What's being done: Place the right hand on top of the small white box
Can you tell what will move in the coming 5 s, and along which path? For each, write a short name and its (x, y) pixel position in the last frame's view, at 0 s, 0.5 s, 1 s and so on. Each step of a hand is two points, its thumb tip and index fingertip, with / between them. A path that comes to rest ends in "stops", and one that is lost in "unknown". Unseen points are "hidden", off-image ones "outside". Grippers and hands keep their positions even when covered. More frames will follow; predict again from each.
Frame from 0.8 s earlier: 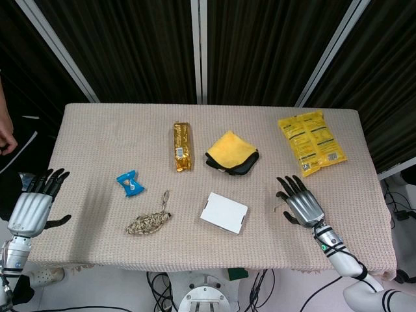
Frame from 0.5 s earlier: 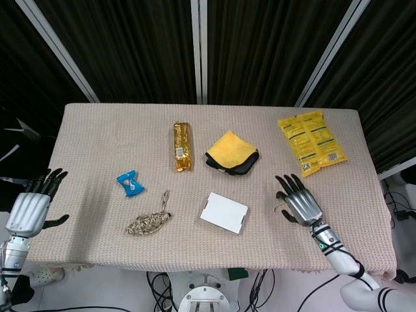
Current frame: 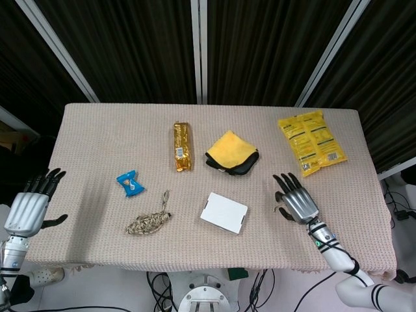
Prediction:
small pale green sticky note: (280, 206) (278, 206) (269, 204) (248, 211) (237, 216) (233, 214) stops
left robot hand: (67, 215)/(66, 172) (66, 216)/(64, 172) (65, 215)/(63, 172) (63, 216)/(61, 172) (61, 216)/(58, 172) (60, 216)/(56, 172) (59, 216)/(55, 172) stops
right robot hand: (280, 208)/(278, 200) (280, 206)/(278, 201) (270, 204)/(269, 201) (249, 210)/(248, 206) (238, 214)/(237, 210) (236, 213)/(232, 208) (234, 213)/(226, 204) (239, 217)/(229, 210) (240, 221)/(229, 215) stops

